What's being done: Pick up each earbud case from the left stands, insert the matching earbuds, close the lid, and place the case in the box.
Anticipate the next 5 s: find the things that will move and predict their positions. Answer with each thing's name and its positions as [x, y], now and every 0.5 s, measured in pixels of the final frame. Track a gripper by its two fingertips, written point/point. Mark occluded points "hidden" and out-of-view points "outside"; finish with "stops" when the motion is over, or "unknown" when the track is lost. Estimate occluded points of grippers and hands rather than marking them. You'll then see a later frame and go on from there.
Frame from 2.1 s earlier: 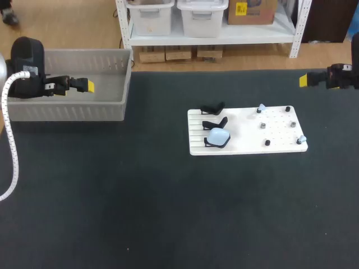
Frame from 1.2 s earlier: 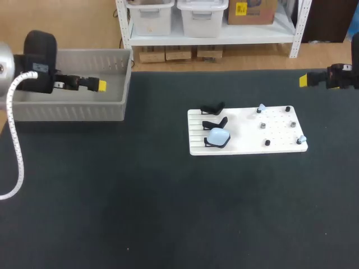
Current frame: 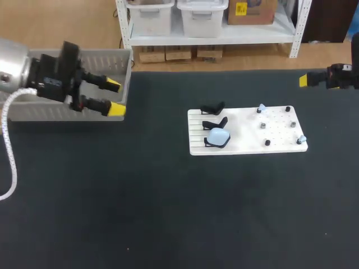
robot's left gripper: [119, 88]/[123, 108] [157, 102]/[155, 125] [163, 104]/[161, 126] [174, 114]/[172, 137] [193, 117]/[190, 141] [202, 125]/[200, 144] [209, 130]/[209, 145] [213, 131]/[212, 147] [216, 131]/[215, 146] [217, 133]/[217, 144] [217, 134]/[217, 141]

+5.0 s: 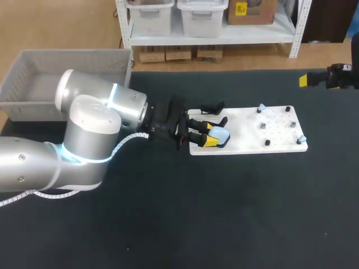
light blue earbud case: [218, 136] [221, 126] [228, 122] [231, 125] [230, 129] stops
robot's left gripper: [217, 134]/[217, 141] [221, 123]/[220, 131] [232, 121]/[231, 129] [231, 125]/[231, 133] stops
robot's right gripper: [301, 83]/[326, 85] [301, 83]/[326, 85] [301, 83]/[326, 85] [301, 83]/[326, 85] [301, 83]/[326, 85] [299, 84]/[323, 84] [285, 103]/[309, 96] [265, 131]/[288, 120] [238, 140]/[261, 128] [228, 141]/[250, 130] [229, 139]/[251, 130]

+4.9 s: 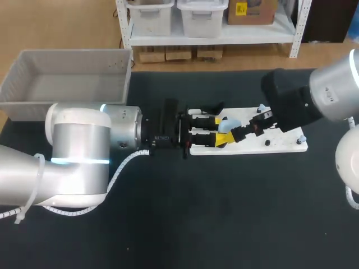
robot's right gripper: [228, 139]/[250, 130] [230, 136]/[253, 127] [232, 128]/[255, 120] [241, 109]/[264, 101] [276, 120]/[301, 106] [296, 128]/[322, 112] [292, 142]/[319, 124] [298, 141]/[310, 132] [299, 142]/[309, 135] stops

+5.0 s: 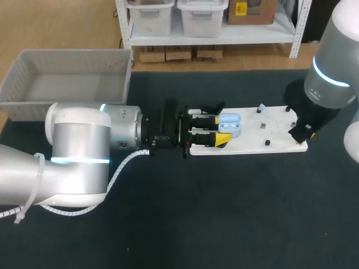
light blue earbud: hidden hidden hidden hidden [286, 120] [278, 119] [272, 118] [265, 118] [247, 117] [246, 116] [233, 120]
robot's right gripper: [300, 142]/[307, 137] [300, 143]/[307, 138] [301, 142]/[306, 138] [299, 138]/[304, 135] [293, 128]/[299, 125] [266, 120]/[273, 118] [270, 121]/[277, 119] [266, 121]/[275, 120] [245, 119]/[254, 120] [244, 118]/[252, 119] [232, 121]/[240, 122]

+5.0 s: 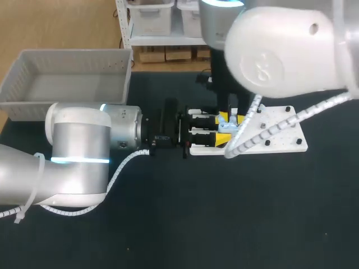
light blue earbud: [233, 120] [231, 121] [230, 122] [228, 124] [225, 126] stops
robot's right gripper: [232, 121]/[240, 122] [231, 121]/[239, 124] [230, 122]/[237, 125] [231, 122]/[238, 124] [233, 123]/[240, 125] [231, 125]/[242, 129] [234, 110]/[260, 120] [265, 100]/[286, 107] [261, 100]/[284, 107] [259, 103]/[275, 106] [256, 107]/[274, 111]

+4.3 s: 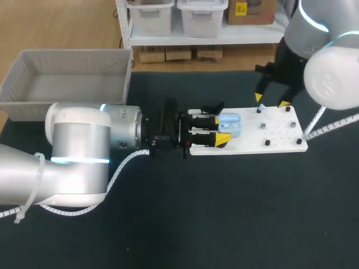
light blue earbud: [261, 108] [261, 108] [261, 108] [261, 108] [261, 108] [261, 108] [261, 108] [262, 106] [266, 91] [266, 88] [251, 108]
robot's right gripper: [260, 100]/[278, 106] [258, 106]/[273, 109] [256, 108]/[272, 112] [257, 108]/[270, 112] [258, 108]/[269, 112] [258, 109]/[267, 112] [260, 110]/[266, 112] [259, 108]/[265, 109] [264, 93]/[270, 95] [265, 86]/[272, 86] [246, 120]/[253, 119]

